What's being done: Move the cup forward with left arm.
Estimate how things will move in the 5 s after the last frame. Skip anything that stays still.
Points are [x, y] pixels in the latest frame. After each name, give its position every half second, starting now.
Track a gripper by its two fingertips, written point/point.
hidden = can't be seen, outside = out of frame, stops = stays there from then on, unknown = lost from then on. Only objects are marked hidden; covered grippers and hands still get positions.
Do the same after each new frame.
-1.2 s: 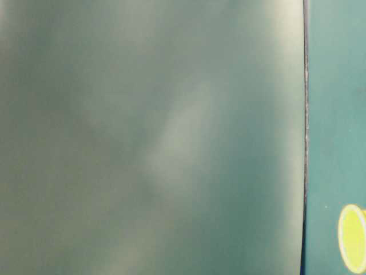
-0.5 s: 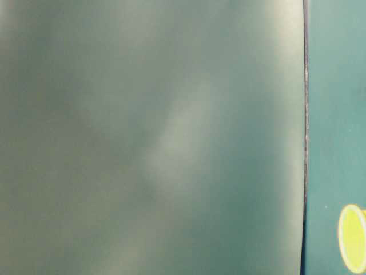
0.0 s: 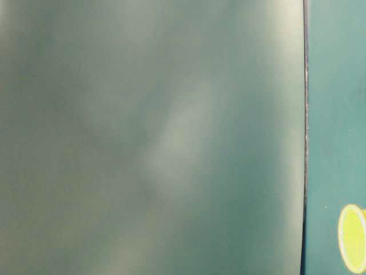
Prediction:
yellow cup: [355, 238] [355, 238] [355, 238] [355, 238] [355, 238] [355, 235] [355, 228] [355, 220] [351, 218] [335, 223] [336, 232]
black robot gripper: outside outside outside outside outside [357, 250]/[365, 270] [357, 237]/[365, 260] [357, 225]/[365, 250] [353, 223]/[365, 245] [335, 226]/[364, 237] [337, 232]/[365, 249]

